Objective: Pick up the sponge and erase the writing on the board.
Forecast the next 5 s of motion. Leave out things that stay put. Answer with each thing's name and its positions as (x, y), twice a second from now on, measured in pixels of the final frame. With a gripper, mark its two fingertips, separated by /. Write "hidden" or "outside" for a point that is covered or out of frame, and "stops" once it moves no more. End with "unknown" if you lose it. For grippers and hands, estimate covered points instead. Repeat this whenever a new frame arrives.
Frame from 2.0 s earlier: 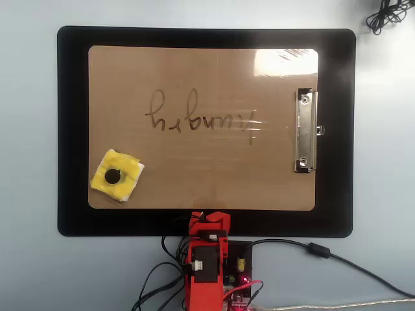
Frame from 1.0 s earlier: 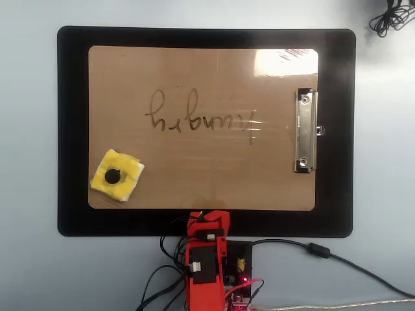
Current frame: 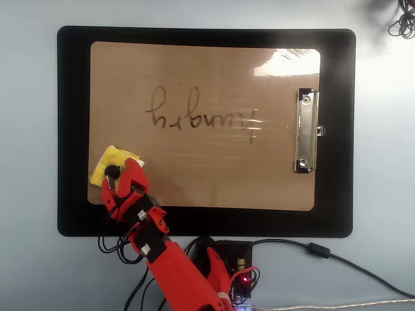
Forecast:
yellow sponge with black knob: (116, 172) (116, 172) (116, 172) (122, 177) (190, 140) (221, 123) (238, 114) (247, 114) (243, 127) (244, 134) (241, 144)
red robot gripper: (107, 177)/(127, 160) (105, 176)/(125, 158) (100, 174)/(118, 156) (108, 179)/(122, 164) (177, 137)/(192, 129) (212, 114)/(227, 111) (236, 99)/(249, 99) (249, 96)/(260, 98) (246, 109)/(257, 111) (247, 117)/(257, 120) (243, 128)/(254, 131)

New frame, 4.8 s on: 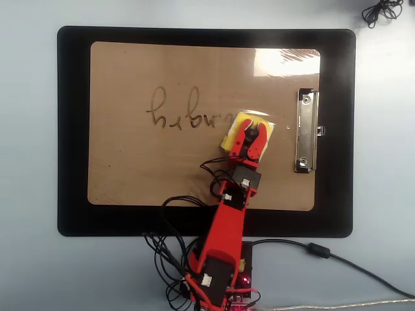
yellow sponge with black knob: (247, 136) (231, 157) (222, 155) (215, 148) (207, 132) (199, 113) (191, 98) (186, 111) (183, 154) (183, 158) (170, 145)
red robot gripper: (250, 120)/(261, 123) (232, 140)/(243, 143) (222, 139)/(233, 141) (213, 132)/(224, 133) (204, 116)/(215, 116) (194, 97)/(205, 97) (186, 82)/(197, 81) (180, 94)/(191, 93) (176, 138)/(188, 136) (175, 143)/(186, 141) (161, 130)/(173, 128)

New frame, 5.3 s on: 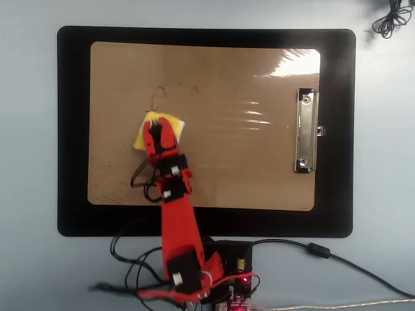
yellow sponge with black knob: (159, 136) (162, 119) (177, 100) (190, 93) (203, 88) (150, 139) (112, 180) (111, 183) stops
red robot gripper: (148, 121)/(160, 118) (152, 105)/(164, 102) (168, 85)/(180, 83) (184, 78)/(196, 77) (198, 72)/(209, 72) (141, 125)/(153, 121) (99, 169)/(110, 162) (87, 170)/(107, 159) (134, 193)/(160, 183) (183, 224)/(198, 220) (199, 228)/(207, 228)

